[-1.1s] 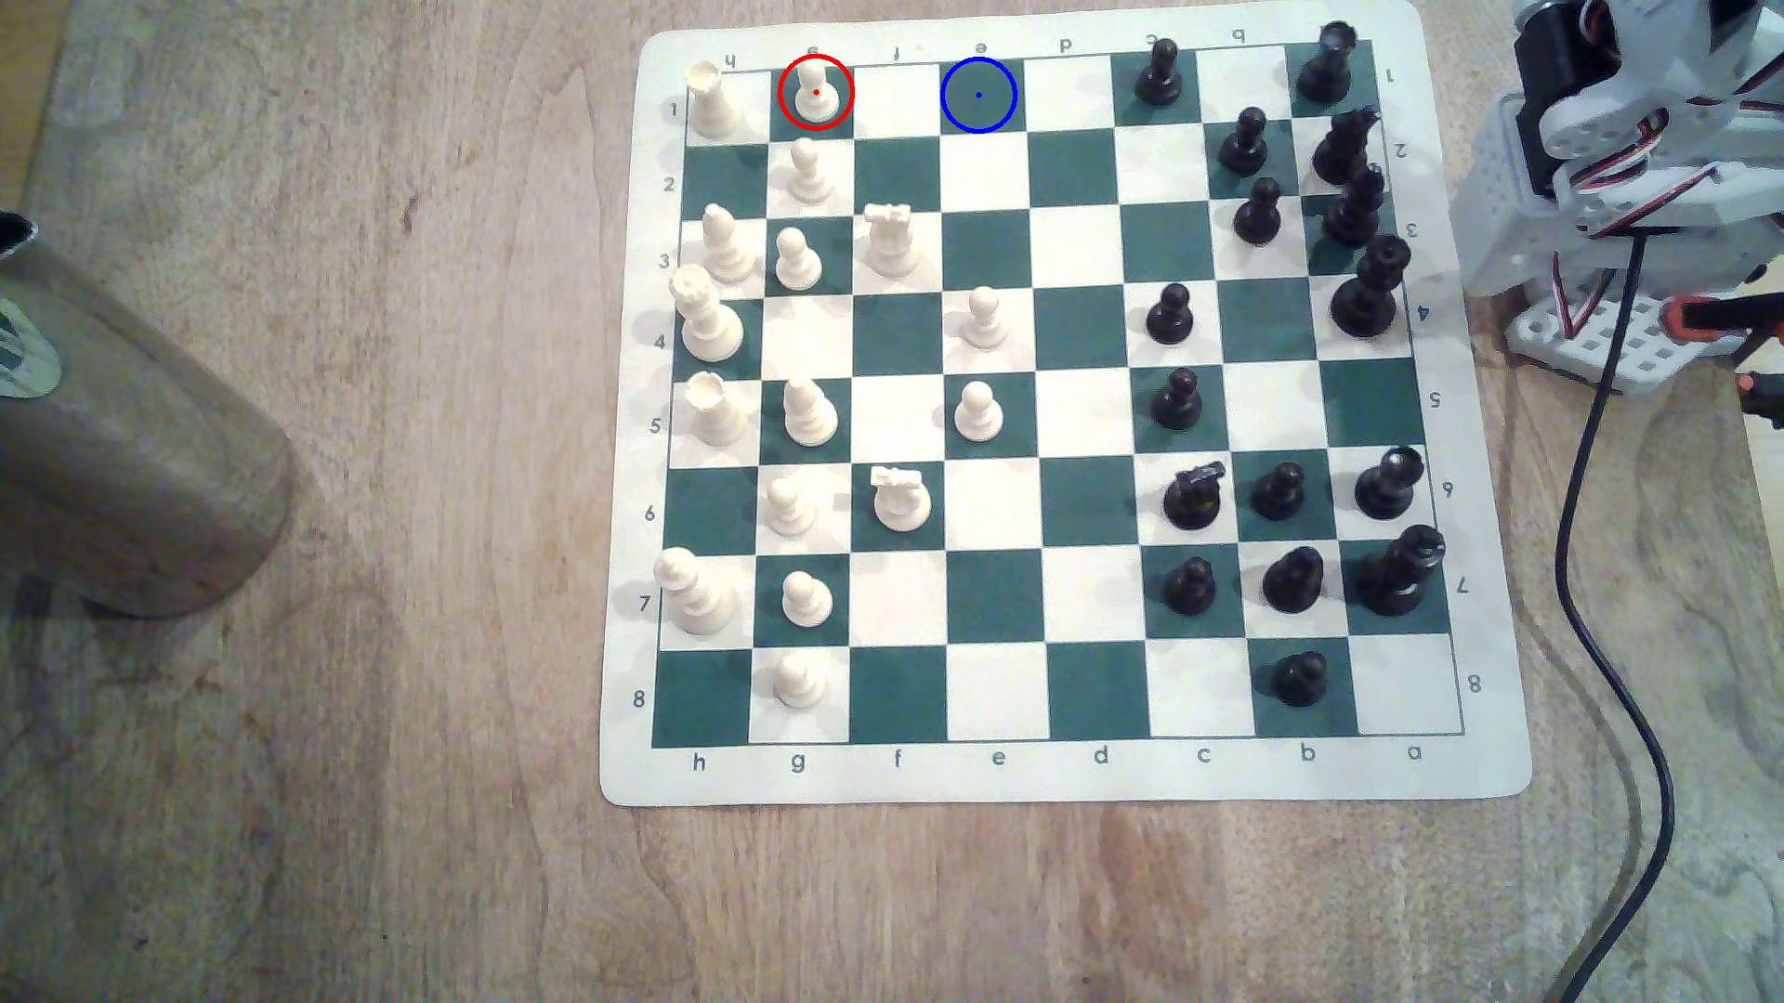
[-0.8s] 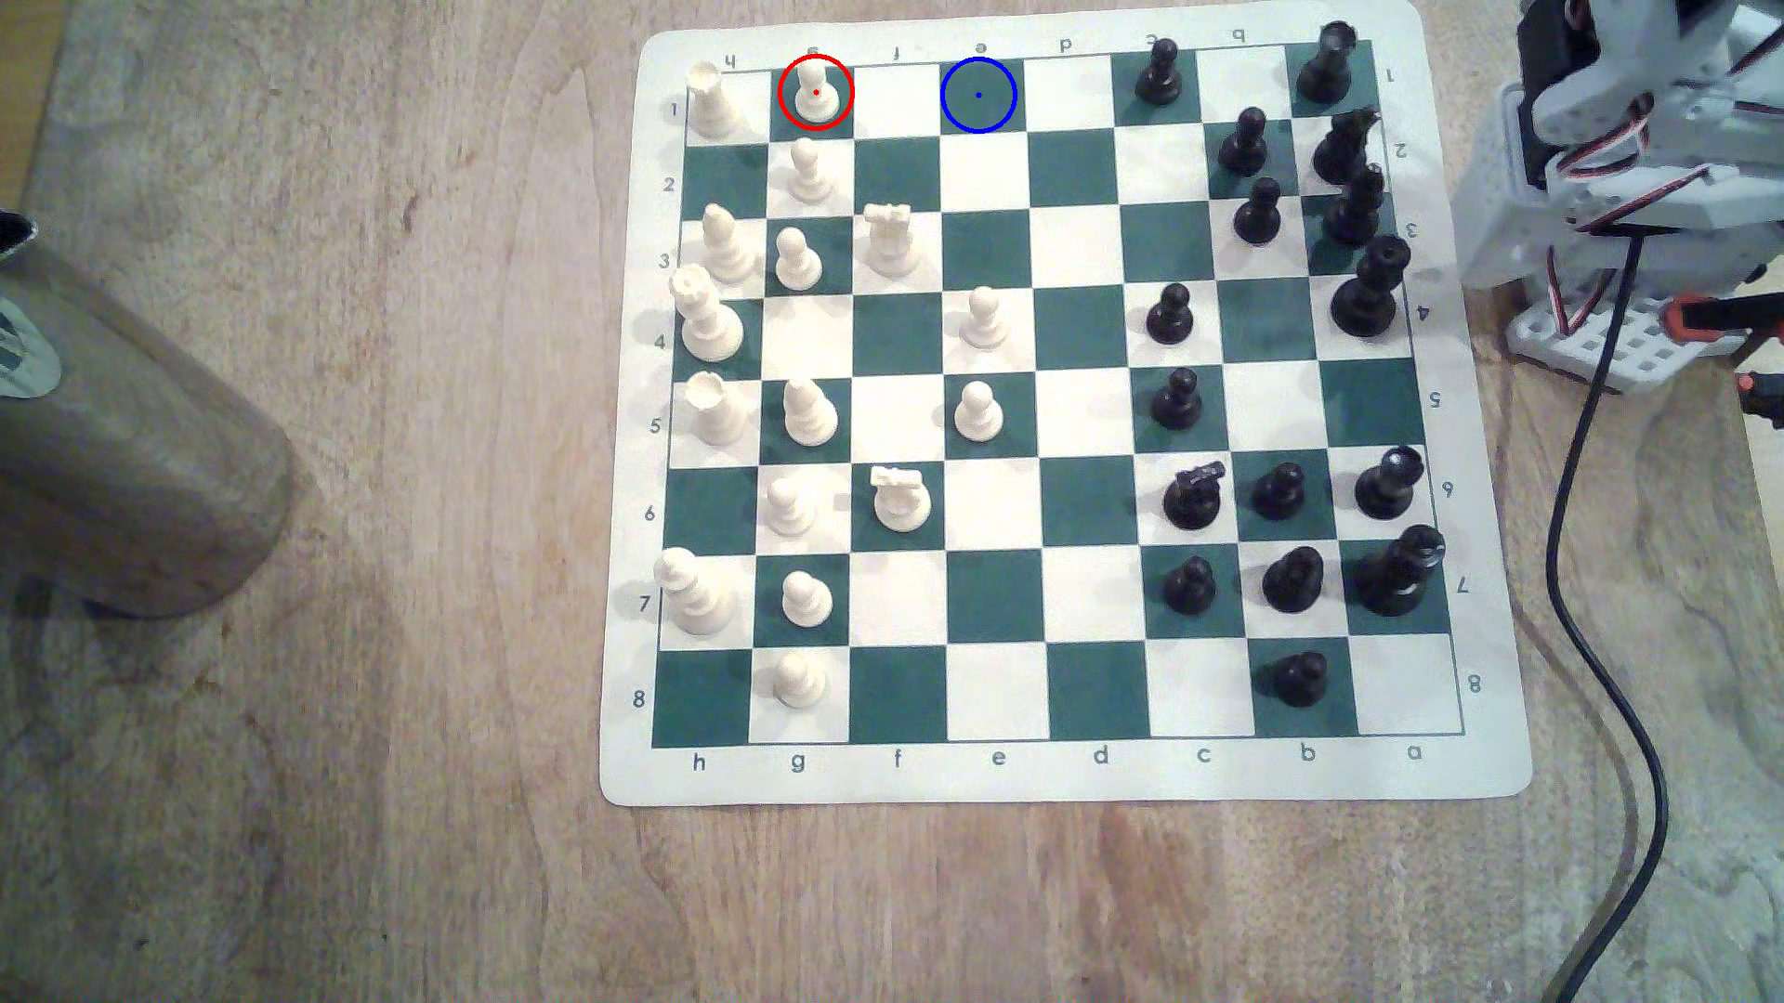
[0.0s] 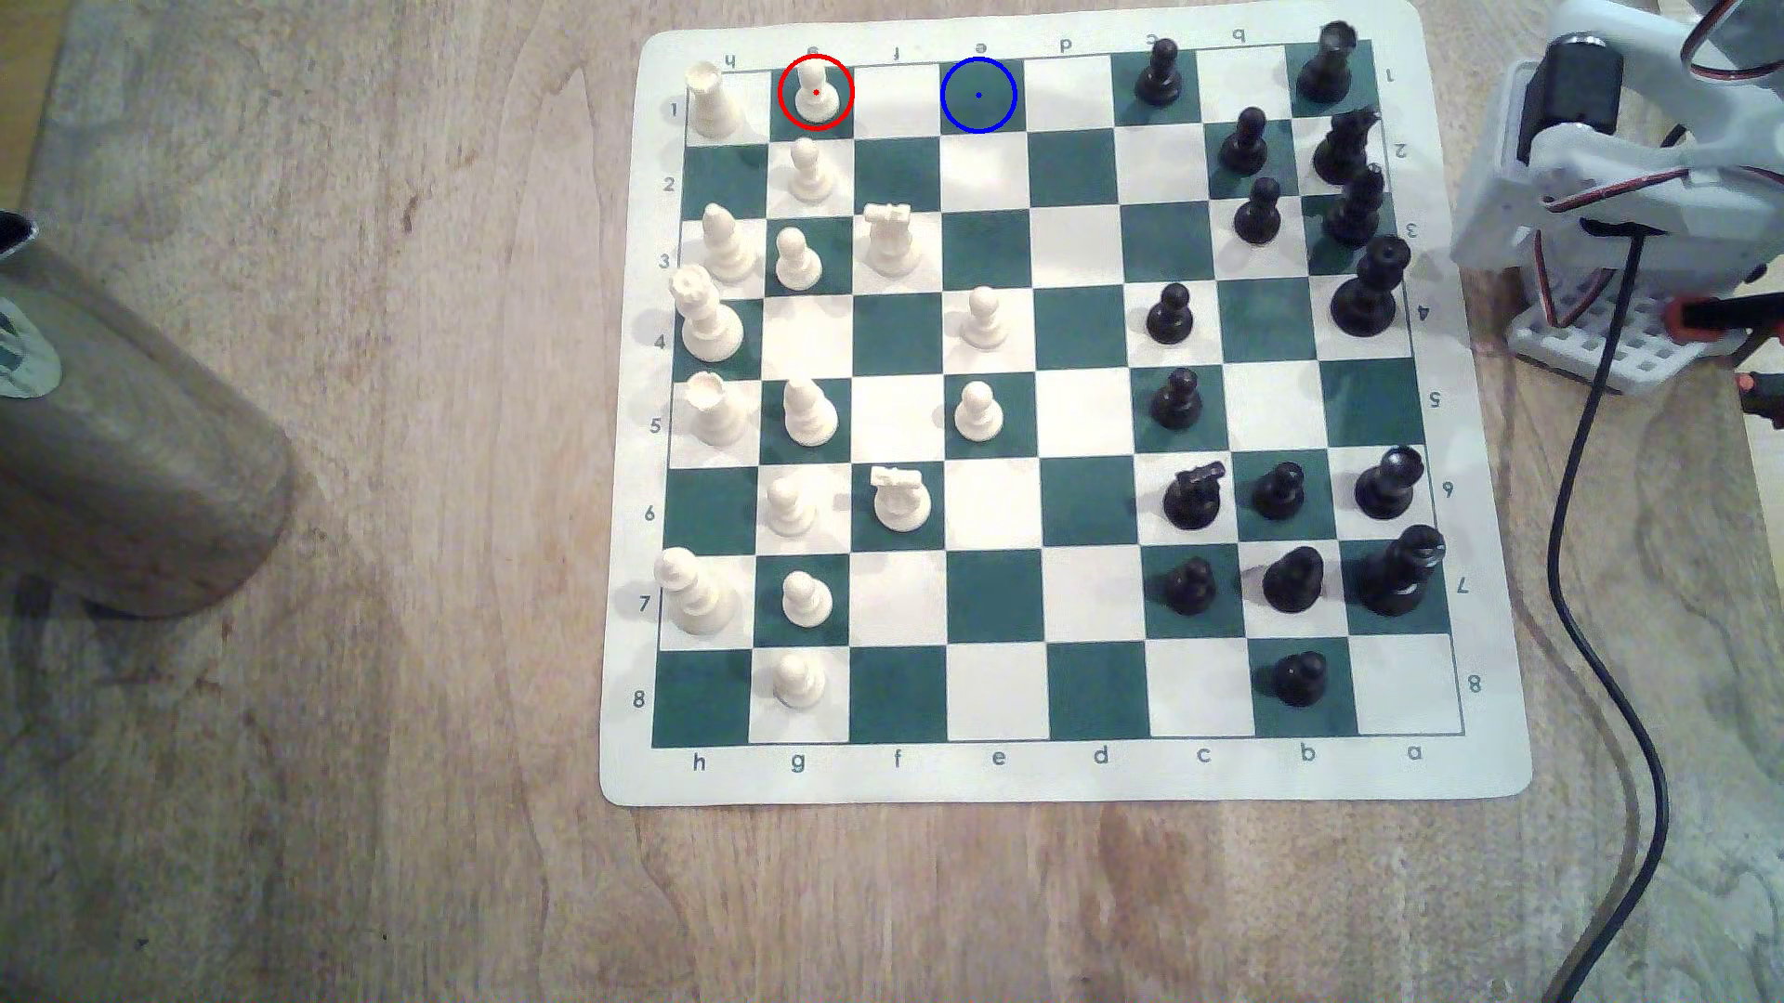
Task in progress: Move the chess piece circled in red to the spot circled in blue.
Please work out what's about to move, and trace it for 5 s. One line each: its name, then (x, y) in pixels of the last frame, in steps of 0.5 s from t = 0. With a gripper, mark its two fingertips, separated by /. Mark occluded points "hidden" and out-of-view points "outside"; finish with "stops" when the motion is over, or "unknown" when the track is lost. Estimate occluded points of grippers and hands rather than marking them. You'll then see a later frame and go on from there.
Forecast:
white chess pawn: (817, 92) (817, 92) (817, 92) (817, 92) (817, 92) (817, 92) (817, 92) (817, 92) (817, 90) (818, 78) (814, 56)
gripper: outside outside outside outside/(877, 19) outside/(827, 28) (828, 21)/(814, 57) (815, 60)/(802, 95) (797, 49)/(784, 82) (803, 64)/(793, 89) (804, 63)/(802, 69) (770, 28)/(767, 34)

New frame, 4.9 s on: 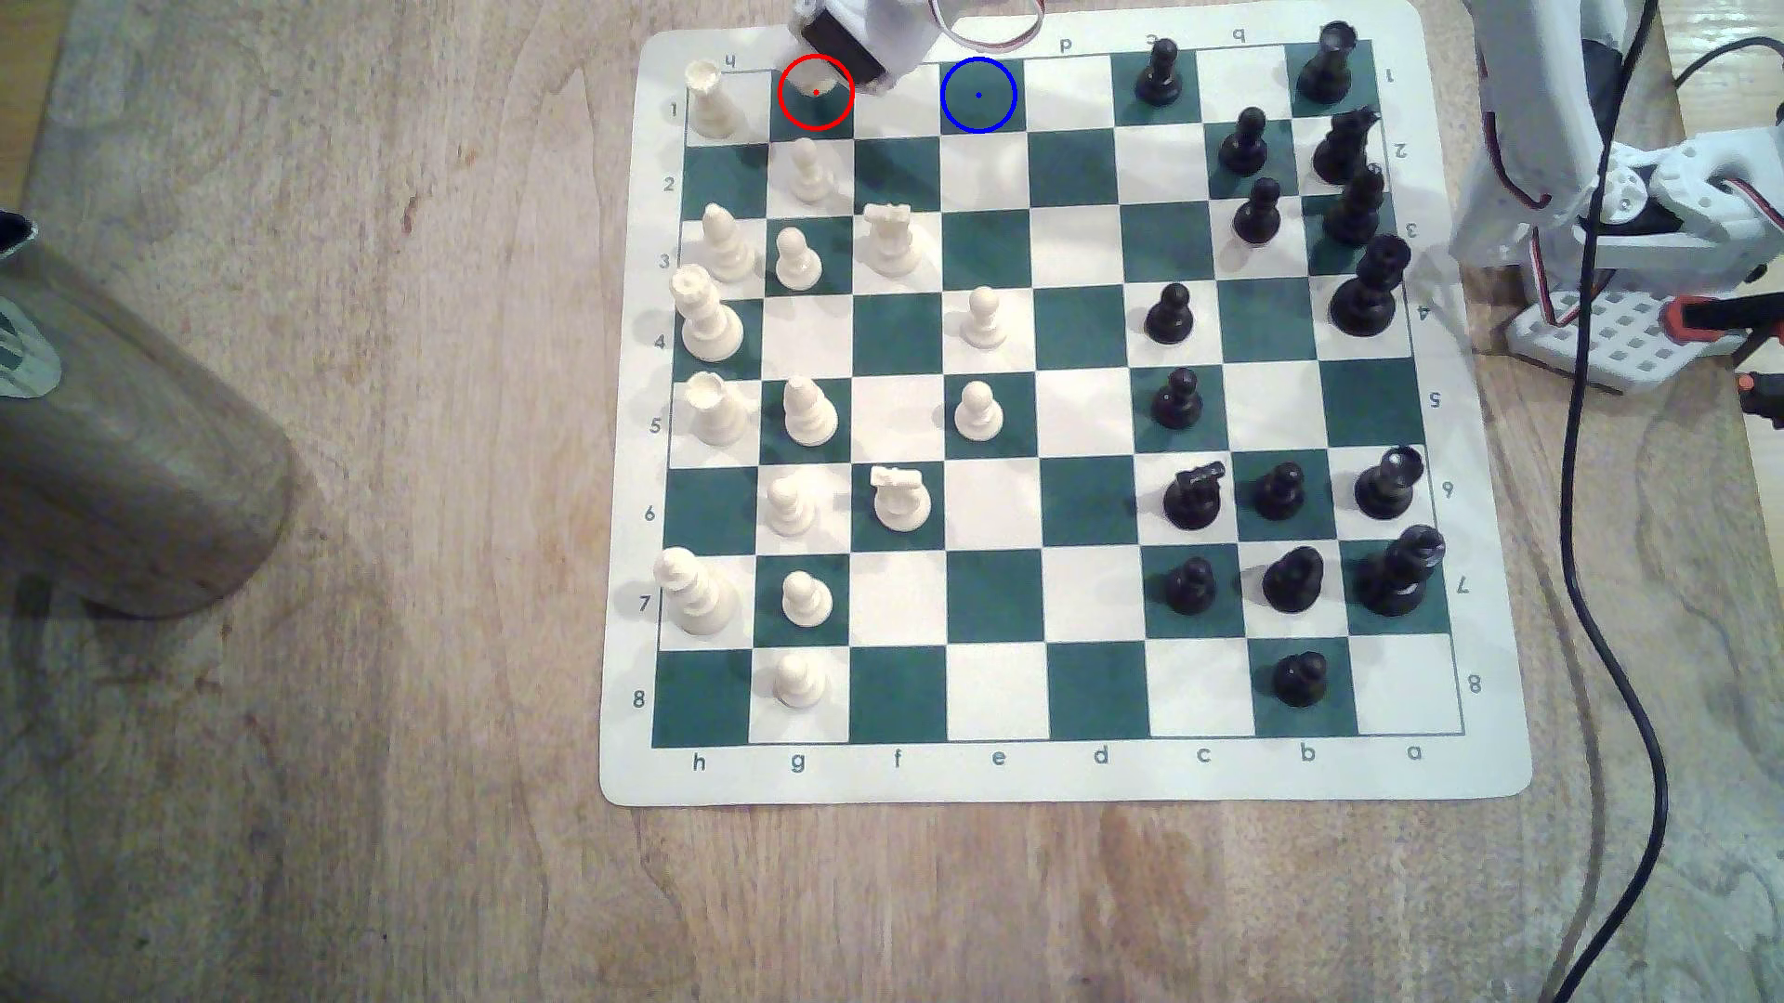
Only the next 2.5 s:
white chess pawn: (814, 56) hidden hidden (978, 47) (979, 70) (981, 84)
gripper: (783, 44)/(780, 51) outside outside/(927, 3) (931, 18)/(929, 25) (943, 54)/(941, 61) (949, 55)/(946, 61)

